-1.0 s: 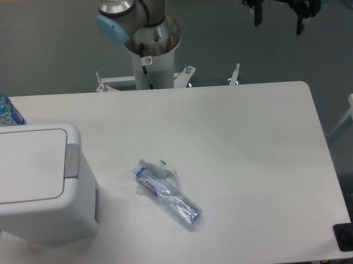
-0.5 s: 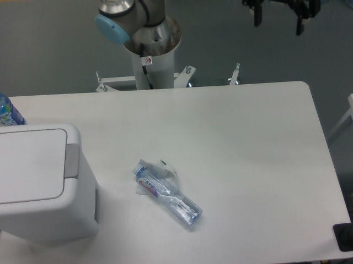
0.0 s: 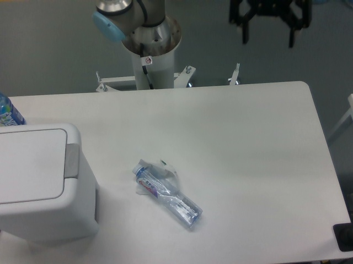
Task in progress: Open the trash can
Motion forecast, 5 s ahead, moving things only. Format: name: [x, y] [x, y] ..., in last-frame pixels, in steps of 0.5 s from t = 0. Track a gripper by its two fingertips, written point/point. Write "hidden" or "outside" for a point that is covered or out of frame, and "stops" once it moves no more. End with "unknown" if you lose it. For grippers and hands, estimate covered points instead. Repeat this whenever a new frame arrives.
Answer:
gripper: [292, 43]/[249, 41] [243, 93]/[198, 97] [184, 132]/[140, 136] [145, 150]/[99, 151] [127, 161]/[82, 161] [120, 163]/[75, 162] [119, 164]/[75, 163] [119, 164]/[75, 164] [120, 165]/[76, 165] [119, 164]/[73, 163] [188, 138]/[143, 148]

